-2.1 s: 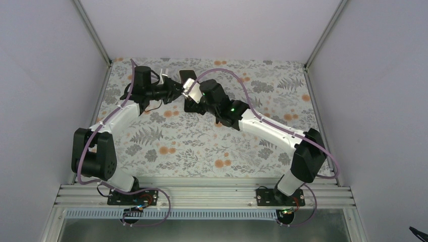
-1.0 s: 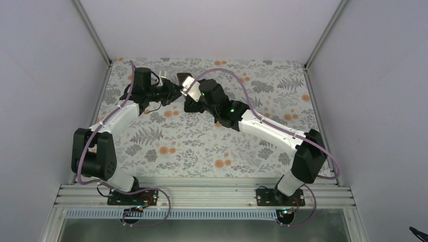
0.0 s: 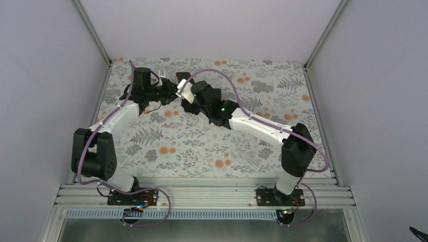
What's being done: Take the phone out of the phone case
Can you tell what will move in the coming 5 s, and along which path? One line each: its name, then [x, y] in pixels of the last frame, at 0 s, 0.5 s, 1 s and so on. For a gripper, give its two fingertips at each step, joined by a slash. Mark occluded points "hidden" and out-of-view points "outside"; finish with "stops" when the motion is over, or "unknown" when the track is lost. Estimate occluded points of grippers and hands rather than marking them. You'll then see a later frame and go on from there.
black phone with magenta edge: [188, 86] [188, 86] [188, 86] [188, 86] [188, 85] [188, 84] [188, 84] [188, 85] [198, 77] [235, 45] [234, 41]
robot's left gripper: [184, 90]/[185, 89] [184, 91]/[185, 90] [184, 91]/[185, 90] [184, 91]/[185, 90] [184, 90]/[185, 89] [185, 88]/[186, 87] [185, 88]/[186, 87] [186, 89]/[187, 87] [186, 89]/[187, 88] [182, 96]/[183, 95] [174, 90]/[175, 90]
robot's right gripper: [184, 98]/[194, 86] [184, 97]/[195, 84] [184, 95]/[196, 82] [185, 96]/[197, 83] [187, 92]/[196, 82] [190, 88]/[192, 84] [191, 86]/[192, 85] [194, 85]/[195, 84] [199, 81]/[199, 80] [237, 57]/[238, 57] [243, 52]/[244, 52]

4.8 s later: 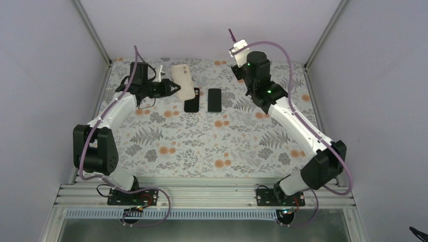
black phone with magenta edge: [234, 40] [235, 43] [235, 45] [235, 45] [234, 46] [232, 43] [225, 34] [220, 49] [207, 67] [203, 75] [203, 77]
beige phone case: [183, 82] [173, 94] [172, 99] [170, 100] stops
robot's left gripper: [178, 88]/[180, 88] [168, 100]/[169, 100] [167, 103]/[168, 102] [165, 104]/[166, 104] [158, 101]/[164, 100] [143, 78]/[159, 77] [149, 42]/[165, 43] [165, 46]/[169, 46] [177, 63]/[179, 60] [183, 71]/[184, 68] [188, 74]/[189, 72]
robot's right gripper: [240, 53]/[241, 53] [243, 57]/[243, 56] [243, 58]/[244, 57] [243, 58]/[243, 58] [241, 59]/[242, 58] [240, 56]/[241, 55] [236, 47]/[236, 47] [222, 59]/[223, 59] [209, 80]/[209, 79] [206, 88]/[206, 88] [205, 91]/[206, 90]

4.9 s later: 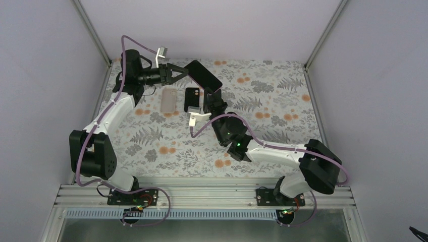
black phone with magenta edge: [203, 76] [203, 80] [202, 82] [198, 80] [197, 83] [203, 92] [211, 101] [212, 102] [221, 99] [232, 98] [239, 98]
robot's left gripper: [187, 74]/[188, 71] [190, 75]/[190, 74] [190, 76]/[190, 75] [185, 73]/[186, 72] [185, 76]/[185, 76] [195, 80]/[195, 81] [202, 90]/[202, 91] [205, 91]/[205, 92] [204, 83]/[206, 93] [196, 75]/[201, 85] [194, 76]/[200, 86]
robot's right gripper: [206, 89]/[206, 89] [205, 92]/[205, 92] [204, 97]/[205, 94] [202, 104]/[207, 88] [202, 108]/[212, 85] [218, 95]/[228, 81] [218, 102]/[221, 95] [216, 102]/[217, 100] [221, 102]/[221, 102] [238, 98]/[238, 98] [242, 98]/[242, 98]

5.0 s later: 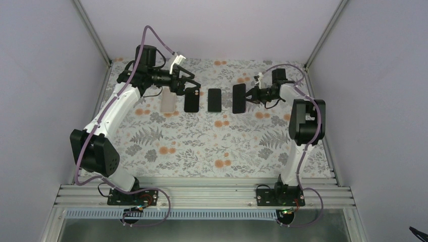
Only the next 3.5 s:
robot's left gripper: [194, 76]/[200, 86] [193, 76]/[199, 86] [192, 77]/[198, 86] [192, 76]/[198, 85] [186, 74]/[194, 82] [160, 61]/[173, 67] [137, 80]/[154, 83] [133, 91]/[150, 94]
robot's right gripper: [242, 98]/[242, 98] [239, 98]/[240, 98] [239, 99]/[240, 100] [239, 97]/[242, 101] [243, 91]/[251, 99] [253, 76]/[263, 79] [259, 79]/[271, 77] [260, 99]/[272, 97]

